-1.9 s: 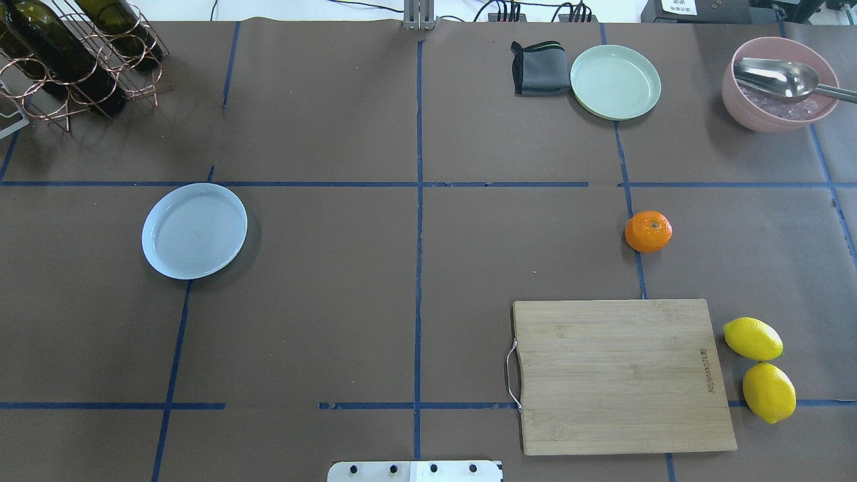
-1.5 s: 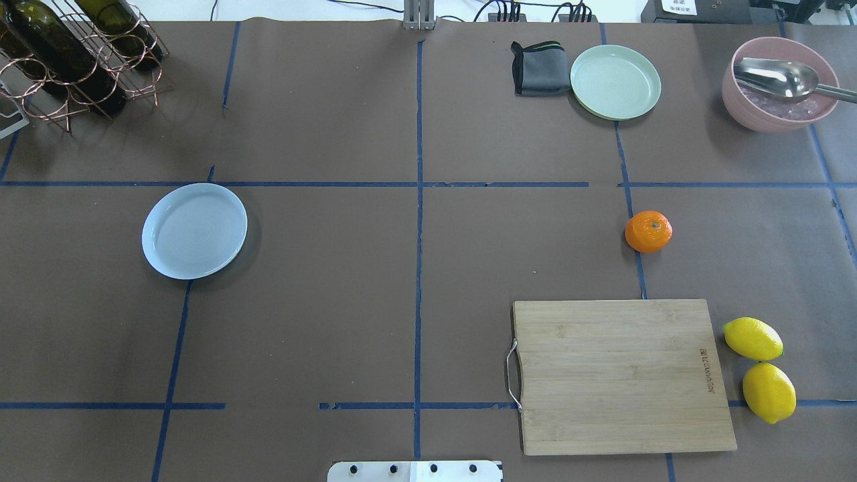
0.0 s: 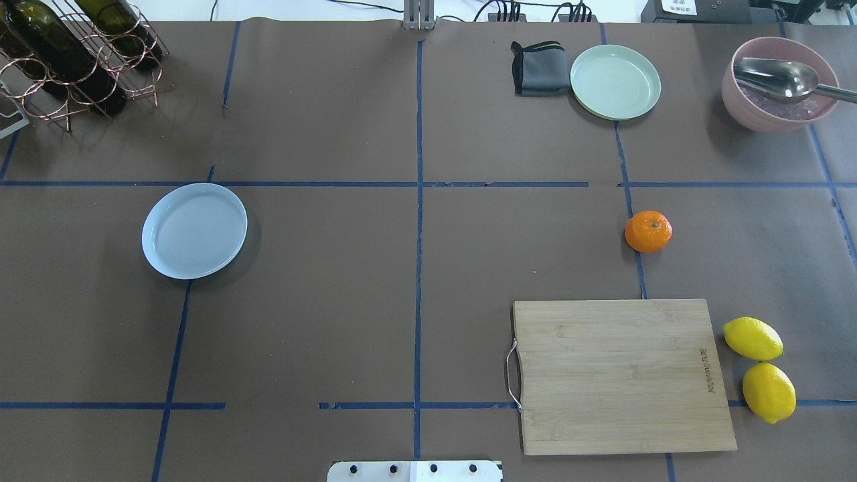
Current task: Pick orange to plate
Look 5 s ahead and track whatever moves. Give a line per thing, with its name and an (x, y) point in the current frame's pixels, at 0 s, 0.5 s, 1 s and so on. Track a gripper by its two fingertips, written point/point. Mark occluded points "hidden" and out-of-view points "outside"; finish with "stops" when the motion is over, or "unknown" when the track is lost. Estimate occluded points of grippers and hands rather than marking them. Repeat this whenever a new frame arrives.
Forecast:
light blue plate: (194, 230) (194, 230) (194, 230) (194, 230) (194, 230) (195, 231) (202, 224) (237, 160) (323, 161) (400, 196) (418, 214)
robot's left gripper: outside (43, 181)/(89, 181) (96, 218)/(141, 215) (111, 231)/(155, 228) (125, 236)/(162, 234) (138, 236)/(162, 235) (154, 232)/(156, 232) (171, 167)/(172, 167) (269, 162)/(270, 161) (355, 211)/(356, 211) (368, 238)/(376, 235)
robot's right gripper: outside outside outside outside outside outside outside (850, 139)/outside (779, 151)/(829, 152) (712, 166)/(762, 169) (682, 178)/(732, 181)

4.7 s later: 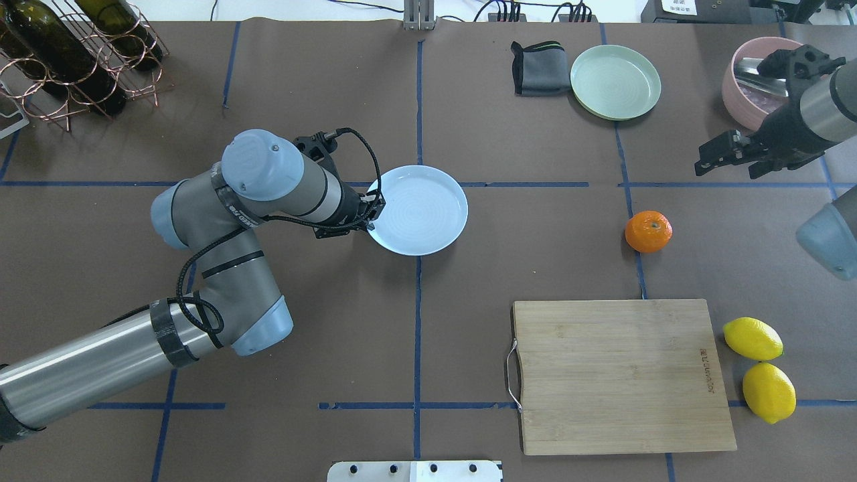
orange: (648, 232) (648, 232) (648, 232) (648, 232) (648, 232) (647, 232) (646, 232) (633, 222) (576, 209) (519, 205) (480, 212)
robot's left gripper: (366, 225)/(368, 225) (362, 237)/(379, 229) (329, 207)/(372, 188) (315, 196)/(358, 177) (314, 196)/(357, 177) (312, 196)/(355, 177) (306, 194)/(349, 175) (250, 171)/(299, 172) (188, 153)/(239, 164) (132, 165)/(186, 176) (39, 125)/(98, 142)
robot's right gripper: (698, 172)/(749, 175) (670, 181)/(720, 183) (641, 207)/(690, 206) (631, 232)/(680, 227) (625, 238)/(672, 232) (620, 233)/(666, 227) (624, 232)/(661, 227) (595, 212)/(633, 208) (533, 198)/(572, 196) (469, 195)/(509, 193) (426, 210)/(464, 206)

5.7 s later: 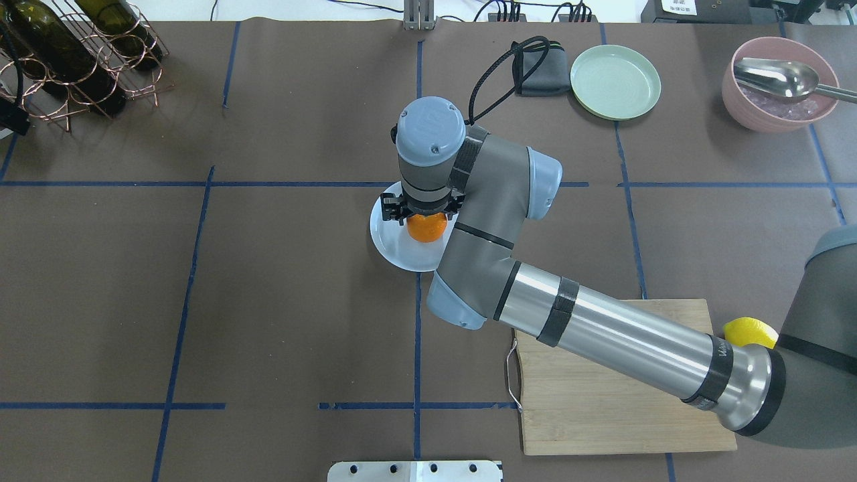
robot's left gripper: outside/(8, 128) outside outside outside outside outside outside outside outside outside outside
robot's right gripper: (402, 218)/(448, 213) (422, 194)/(473, 189) (548, 163)/(602, 153) (678, 131)/(732, 118) (797, 124)/(847, 109) outside outside outside stops

